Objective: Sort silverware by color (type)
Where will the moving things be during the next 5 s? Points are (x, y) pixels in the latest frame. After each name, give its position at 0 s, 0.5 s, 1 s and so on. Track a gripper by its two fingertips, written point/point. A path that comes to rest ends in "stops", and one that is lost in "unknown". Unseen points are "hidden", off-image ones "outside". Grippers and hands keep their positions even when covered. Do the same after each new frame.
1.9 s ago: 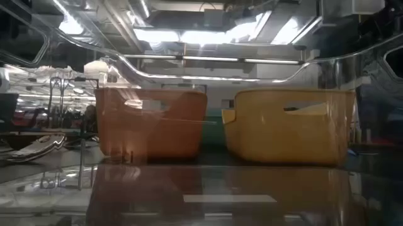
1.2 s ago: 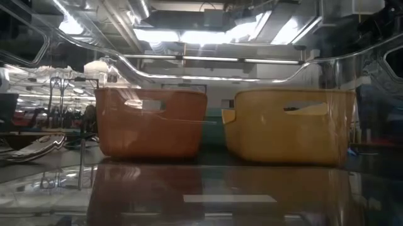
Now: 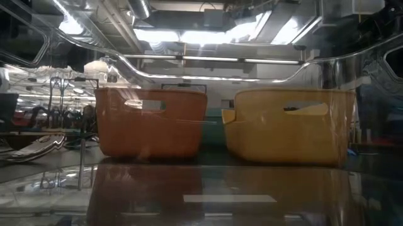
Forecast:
robot's left gripper: (105, 54)/(102, 51) (107, 56)/(105, 53) (109, 60)/(106, 52) (108, 55)/(109, 46) (107, 36)/(109, 25) (122, 33)/(126, 25) (134, 40)/(136, 33) (135, 66)/(136, 59) (130, 99)/(131, 97) (125, 129)/(123, 131) (126, 145)/(123, 148)

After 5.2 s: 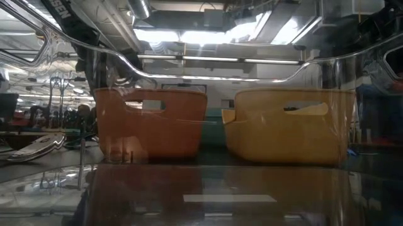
white plastic utensil: hidden hidden hidden hidden hidden hidden hidden hidden (208, 50) (213, 80) (219, 110)
robot's left gripper: (126, 144)/(124, 146) (126, 144)/(125, 145) (126, 144)/(126, 145) (126, 144)/(126, 144) (125, 145)/(125, 145) (127, 128)/(127, 128) (147, 94)/(146, 94) (189, 30)/(189, 30) (219, 64)/(220, 64) (212, 110)/(213, 110) (212, 113)/(213, 113)

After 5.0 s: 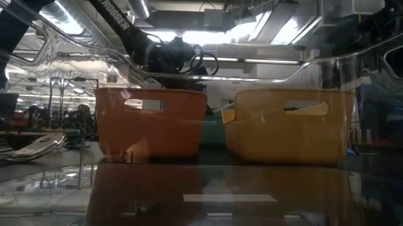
robot's left gripper: (212, 113)/(213, 113) (212, 113)/(213, 113) (212, 113)/(213, 113) (212, 113)/(213, 113) (216, 88)/(218, 88) (199, 41)/(199, 40) (184, 43)/(184, 41) stops
robot's right gripper: (320, 57)/(315, 62) (320, 57)/(315, 62) (320, 57)/(315, 62) (315, 53)/(312, 60) (317, 18)/(315, 33) (302, 37)/(311, 46) (309, 71)/(323, 76) (320, 103)/(336, 103) (324, 122)/(340, 120) (327, 139)/(345, 137) (329, 149)/(348, 149)

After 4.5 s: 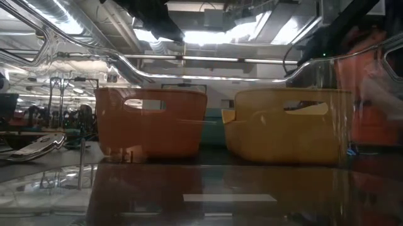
gray utensil: hidden hidden hidden hidden hidden hidden hidden hidden hidden (230, 68) (220, 90)
robot's left gripper: (185, 40)/(185, 38) (185, 40)/(185, 38) (185, 40)/(185, 38) (185, 40)/(185, 38) (183, 40)/(183, 39) (160, 32)/(160, 31) (140, 31)/(140, 29) (137, 42)/(136, 40) (134, 57)/(134, 55) stops
robot's right gripper: (327, 139)/(345, 137) (329, 149)/(348, 149) (332, 149)/(341, 149) (335, 149)/(337, 149) (335, 149)/(336, 149) (329, 136)/(329, 136) (315, 118)/(315, 118) (281, 84)/(281, 84) (250, 44)/(250, 44) (228, 66)/(228, 66) (219, 93)/(219, 93)

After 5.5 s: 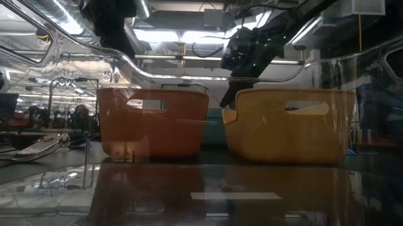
robot's left gripper: (134, 57)/(134, 55) (134, 57)/(134, 55) (134, 57)/(134, 55) (123, 62)/(124, 59) (119, 57)/(120, 54) (106, 54)/(107, 50) (54, 50)/(58, 44) outside outside outside outside
robot's right gripper: (221, 103)/(221, 103) (229, 108)/(229, 108) (228, 108)/(228, 108) (229, 119)/(229, 119) (230, 131)/(230, 131) stops

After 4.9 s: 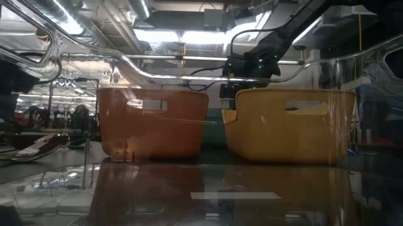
dark green utensil: hidden hidden hidden hidden hidden hidden hidden hidden (98, 64) (123, 78) (152, 61)
robot's left gripper: outside outside outside outside (18, 62)/(18, 61) outside outside outside (201, 11)/(200, 8) (205, 21)/(204, 18) (240, 2)/outside
robot's right gripper: (230, 133)/(230, 133) (231, 132)/(231, 132) (228, 118)/(228, 118) (229, 103)/(229, 104) (237, 77)/(237, 79) (259, 58)/(258, 59) (265, 46)/(264, 48) stops

